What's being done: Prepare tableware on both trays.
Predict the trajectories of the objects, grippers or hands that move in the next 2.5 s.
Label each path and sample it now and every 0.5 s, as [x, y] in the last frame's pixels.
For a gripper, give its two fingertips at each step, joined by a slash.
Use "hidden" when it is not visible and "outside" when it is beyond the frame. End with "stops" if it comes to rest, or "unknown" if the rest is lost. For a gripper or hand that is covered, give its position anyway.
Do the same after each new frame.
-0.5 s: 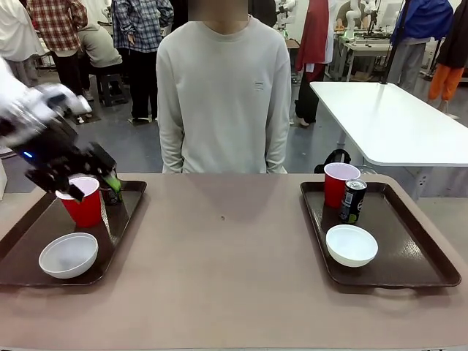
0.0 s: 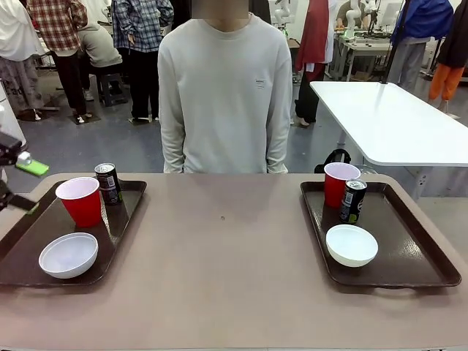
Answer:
robot's left gripper: [47, 173]/[38, 204] [68, 173]/[63, 208] [98, 143]/[95, 179] [97, 145]/[93, 181] [27, 149]/[34, 190] outside

